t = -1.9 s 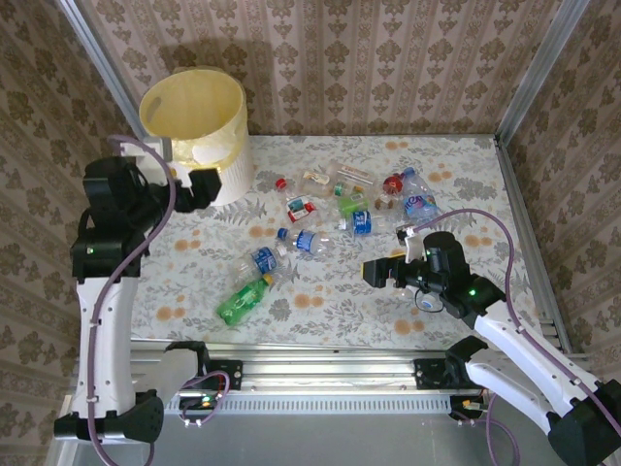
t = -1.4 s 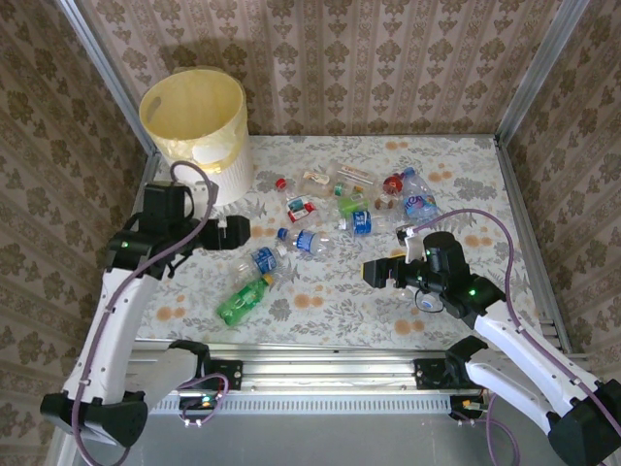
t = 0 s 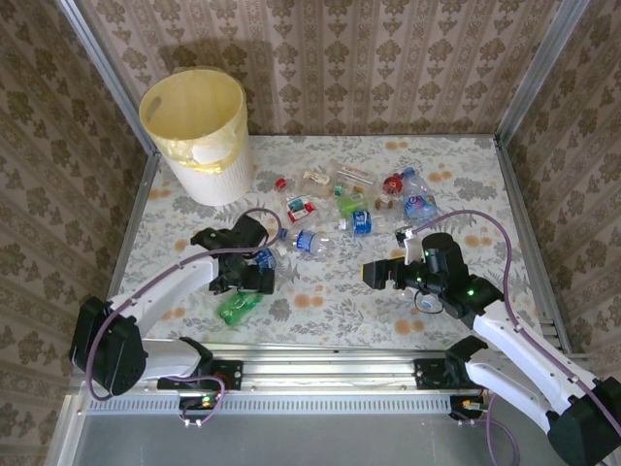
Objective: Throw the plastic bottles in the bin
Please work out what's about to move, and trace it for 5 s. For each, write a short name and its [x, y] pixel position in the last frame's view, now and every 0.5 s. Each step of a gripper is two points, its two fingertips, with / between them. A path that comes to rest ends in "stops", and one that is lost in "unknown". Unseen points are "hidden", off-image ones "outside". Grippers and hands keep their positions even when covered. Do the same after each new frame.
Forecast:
green bottle with yellow cap: [243, 300] [246, 303] [250, 307] [254, 309] [257, 307] [262, 297] [268, 281] [247, 214] [217, 142] [181, 103] [172, 92]
robot's left gripper: [228, 285]/[264, 288] [231, 292]/[266, 295] [241, 300]/[270, 301] [248, 301]/[271, 302] [252, 301]/[273, 301] [256, 294]/[277, 294] [264, 274]/[284, 274] [243, 210]/[262, 206] [208, 138]/[230, 137] [165, 93]/[193, 93] [152, 84]/[181, 83]
robot's right gripper: [362, 267]/[388, 262] [363, 268]/[388, 263] [362, 268]/[388, 263] [362, 268]/[388, 263] [362, 269]/[387, 263] [362, 269]/[387, 261] [360, 262]/[384, 252] [360, 245]/[384, 228] [360, 248]/[384, 229] stops

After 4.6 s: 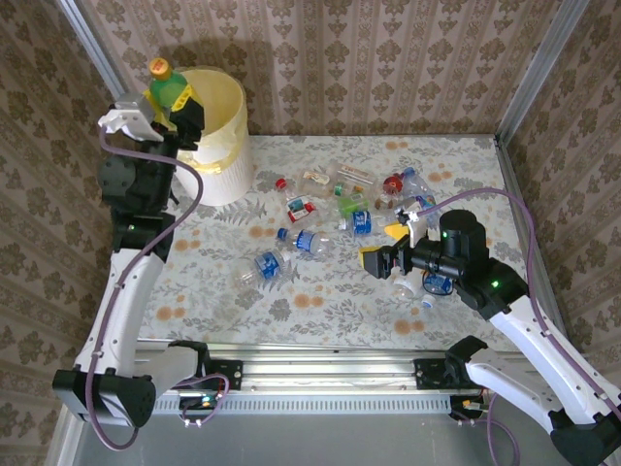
green bottle with yellow cap: [174, 97] [172, 90] [179, 75] [195, 90] [199, 137] hidden hidden [207, 137] stops
robot's left gripper: [158, 88]/[187, 88] [153, 83]/[182, 82] [153, 65]/[181, 64] [177, 64]/[212, 58] [161, 60]/[203, 61] [213, 125]/[250, 140] [244, 188]/[275, 206] [249, 217]/[281, 230] [256, 239]/[287, 250] [252, 259]/[283, 267] [256, 271]/[278, 274]

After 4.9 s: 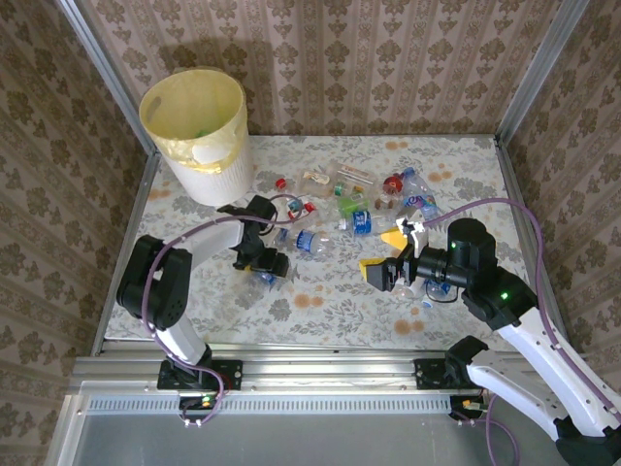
blue-label bottle with white cap: [261, 274] [261, 277] [258, 266] [250, 232] [225, 172] [185, 114] [163, 90] [171, 98] [188, 118] [201, 132] hidden
robot's left gripper: [255, 270]/[280, 274] [258, 271]/[277, 274] [255, 257]/[275, 260] [249, 224]/[269, 226] [224, 168]/[245, 170] [161, 96]/[189, 99] [149, 80]/[177, 81] [141, 75]/[168, 75] [151, 48]/[182, 44] [149, 59]/[187, 51] [186, 87]/[225, 85]

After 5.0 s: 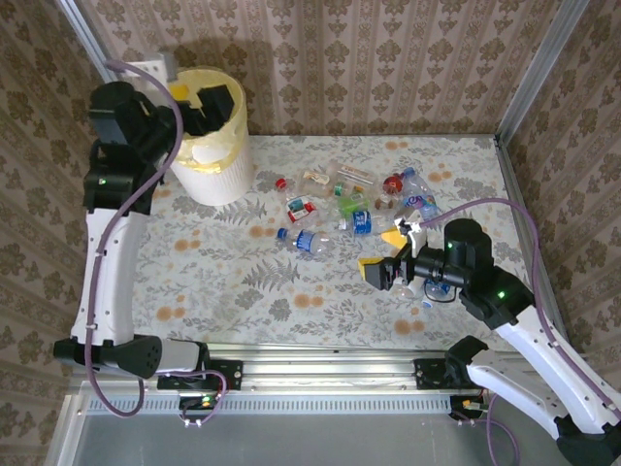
blue-label bottle with blue cap: [307, 242] [307, 242] [307, 242] [305, 241] [304, 241] [305, 234] [310, 215] [314, 212] [301, 205] [277, 185] [253, 167]
robot's left gripper: [188, 88]/[226, 87] [217, 149]/[253, 157] [199, 198]/[235, 207] [202, 210]/[236, 218] [212, 215]/[245, 220] [225, 223]/[256, 224] [272, 227]/[294, 228] [298, 215]/[318, 216] [309, 205]/[320, 206] [303, 204]/[313, 205] [210, 138]/[233, 146]
robot's right gripper: [360, 261]/[381, 237] [337, 248]/[362, 236] [316, 243]/[342, 243] [309, 239]/[333, 243] [309, 240]/[325, 243] [314, 238]/[329, 241] [324, 216]/[337, 216] [328, 221]/[340, 221] [329, 226]/[340, 226] [324, 227]/[343, 226] [341, 240]/[364, 231]

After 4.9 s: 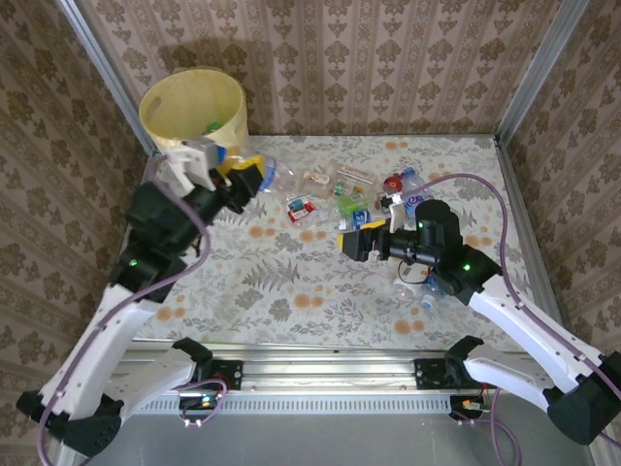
blue-label bottle with blue cap: [258, 170] [233, 156] [209, 142] [194, 133] hidden hidden hidden hidden hidden hidden hidden
robot's left gripper: [240, 151]/[259, 158] [164, 118]/[195, 126] [135, 59]/[169, 61] [134, 67]/[177, 64] [121, 85]/[169, 89] [149, 109]/[192, 117] [165, 157]/[206, 175] [173, 178]/[211, 193] [177, 182]/[213, 195] [181, 184]/[216, 196] [189, 188]/[221, 198]
robot's right gripper: [338, 237]/[360, 229] [344, 244]/[369, 234] [348, 248]/[373, 238] [354, 253]/[379, 242] [357, 247]/[384, 242] [369, 238]/[398, 239] [379, 216]/[407, 225] [380, 210]/[401, 218] [381, 211]/[395, 216] [382, 212]/[391, 216] [383, 219]/[388, 221]

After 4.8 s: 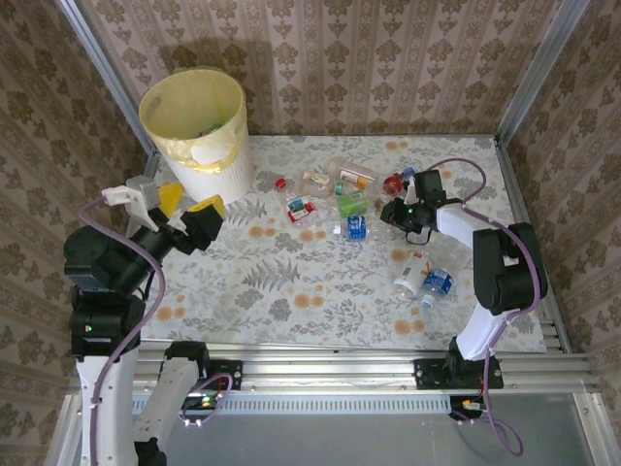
blue-label bottle with white cap: [363, 228] [363, 234] [361, 222] [355, 203] [346, 200] [338, 203] [332, 204] [317, 201] [286, 193] [251, 178] [203, 138]
robot's left gripper: [183, 186]/[218, 197] [205, 193]/[235, 203] [253, 207]/[280, 218] [281, 216]/[305, 220] [317, 211]/[337, 214] [319, 208]/[340, 208] [323, 202]/[335, 202] [317, 200]/[329, 199] [293, 193]/[307, 195] [237, 175]/[254, 175] [189, 137]/[214, 142]
robot's right gripper: [383, 217]/[389, 220] [384, 221]/[388, 224] [383, 212]/[386, 213] [383, 192]/[385, 194] [371, 192]/[373, 193] [368, 196]/[370, 198] [363, 203]/[365, 204] [358, 201]/[369, 212] [361, 206]/[379, 216] [363, 217]/[384, 223] [364, 221]/[386, 227]

